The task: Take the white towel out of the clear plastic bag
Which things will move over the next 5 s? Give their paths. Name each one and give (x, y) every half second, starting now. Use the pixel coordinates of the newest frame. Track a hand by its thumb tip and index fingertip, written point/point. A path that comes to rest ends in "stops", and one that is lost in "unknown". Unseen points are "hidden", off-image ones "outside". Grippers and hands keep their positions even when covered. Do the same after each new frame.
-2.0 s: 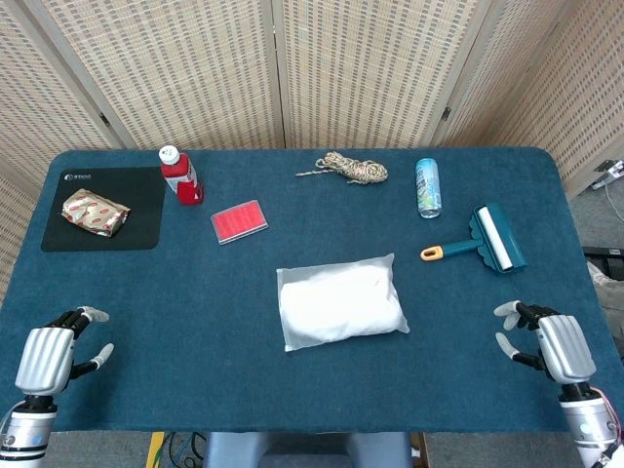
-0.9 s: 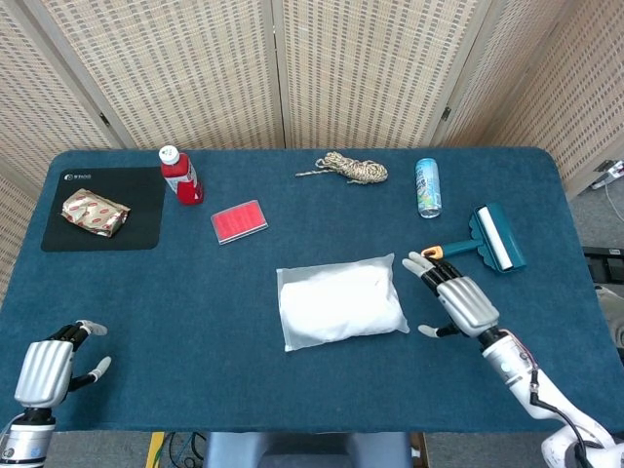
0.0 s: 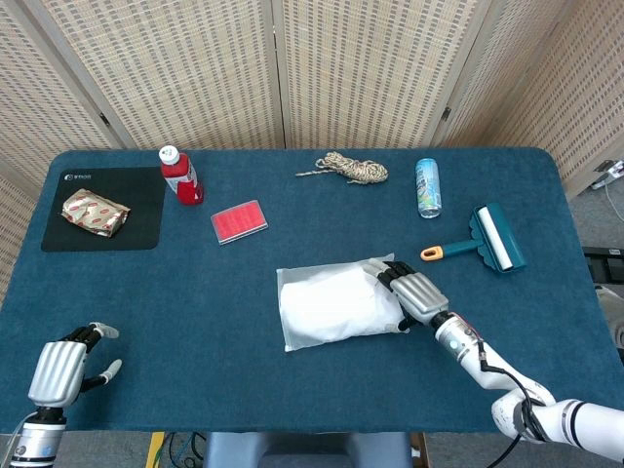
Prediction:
white towel: (340, 303) (334, 305) (330, 306) (335, 295) (345, 286) (343, 288) (328, 295) (317, 296) (309, 295) (304, 295) (301, 297)
clear plastic bag: (340, 302) (335, 303) (331, 304) (337, 294) (347, 285) (346, 287) (331, 294) (320, 295) (312, 294) (307, 294) (303, 296)
left robot hand: (119, 362)/(118, 335) (120, 363)/(118, 336) (123, 364)/(121, 337) (133, 352)/(131, 325) (157, 332)/(157, 305) (190, 310)/(191, 281) (209, 303)/(211, 269) (222, 307)/(223, 265) (234, 310)/(236, 263) (243, 313)/(245, 266) (247, 319)/(249, 269)
right robot hand: (390, 327)/(364, 267) (377, 325)/(350, 270) (369, 324)/(349, 280) (373, 313)/(362, 276) (386, 308)/(378, 271) (391, 313)/(383, 274) (381, 318)/(373, 280) (372, 317)/(362, 280) (366, 316)/(356, 280) (361, 315)/(350, 279) (356, 315)/(344, 279)

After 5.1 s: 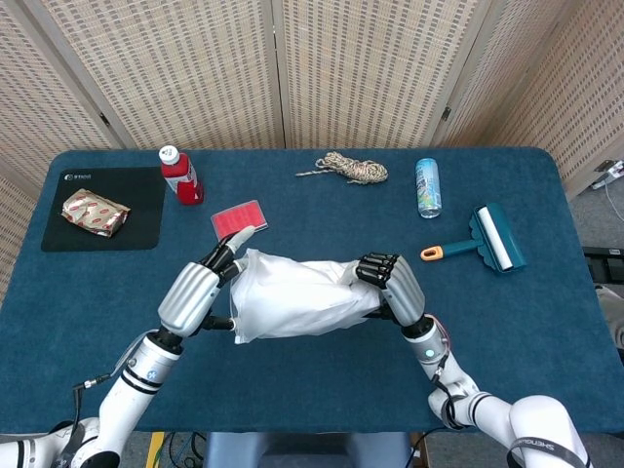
white towel: (300, 297) (298, 304) (299, 306) (298, 304) (296, 300) (287, 303) (261, 303) (254, 302) (252, 301) stops
clear plastic bag: (302, 296) (300, 303) (302, 305) (302, 303) (303, 300) (292, 304) (260, 304) (253, 302) stops
left robot hand: (248, 321)/(250, 270) (246, 325)/(249, 280) (249, 325)/(250, 286) (250, 323)/(247, 290) (241, 316)/(234, 294) (230, 309)/(218, 295) (226, 307)/(213, 294) (223, 307)/(213, 293) (220, 310)/(211, 294) (216, 313)/(206, 298) (215, 316)/(207, 300)
right robot hand: (355, 315)/(343, 279) (352, 316)/(339, 280) (352, 315)/(340, 279) (352, 314)/(340, 279) (350, 312)/(337, 273) (347, 306)/(335, 269) (347, 297)/(341, 265) (352, 295)/(347, 265) (349, 300)/(344, 269) (339, 305)/(331, 275) (327, 315)/(323, 294)

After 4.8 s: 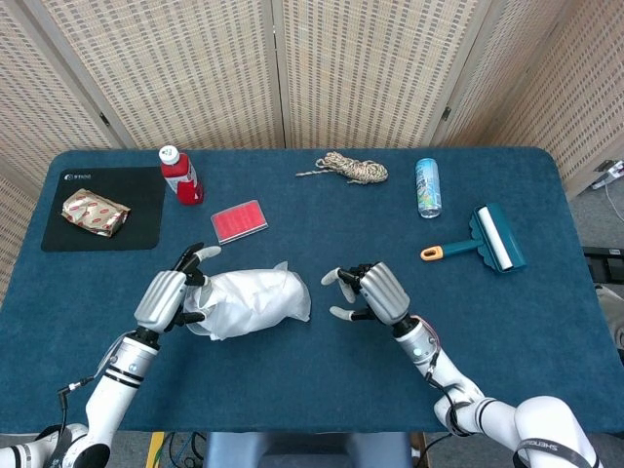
clear plastic bag: (249, 302) (249, 302) (249, 302) (250, 302) (251, 303) (251, 303) (251, 303) (266, 299) (304, 284) (344, 273) (357, 269)
left robot hand: (215, 315)/(206, 299) (216, 317)/(208, 301) (217, 318)/(208, 302) (218, 318)/(209, 302) (218, 319)/(209, 304) (218, 321)/(209, 305) (217, 321)/(207, 305) (209, 318)/(200, 304) (201, 312)/(193, 300) (189, 312)/(178, 301) (179, 316)/(168, 306)
right robot hand: (331, 309)/(323, 283) (322, 325)/(323, 311) (320, 331)/(322, 317) (316, 327)/(318, 315) (310, 324)/(313, 313) (302, 322)/(307, 312) (303, 315)/(306, 310) (327, 307)/(326, 302) (371, 286)/(371, 280) (406, 279)/(406, 272) (422, 278)/(422, 271)

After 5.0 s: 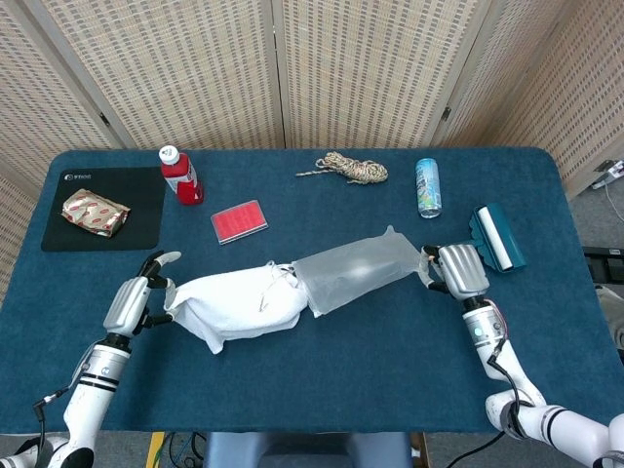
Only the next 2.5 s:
clear plastic bag: (357, 269) (371, 267) (370, 273) stops
left robot hand: (179, 316)/(168, 306) (175, 312)/(163, 303) (181, 310)/(170, 272) (176, 310)/(164, 249) (145, 318)/(132, 253) (118, 328)/(107, 266)
right robot hand: (422, 278)/(422, 271) (437, 274)/(438, 267) (434, 281)/(434, 238) (439, 286)/(440, 222) (462, 296)/(465, 232) (483, 309)/(487, 247)

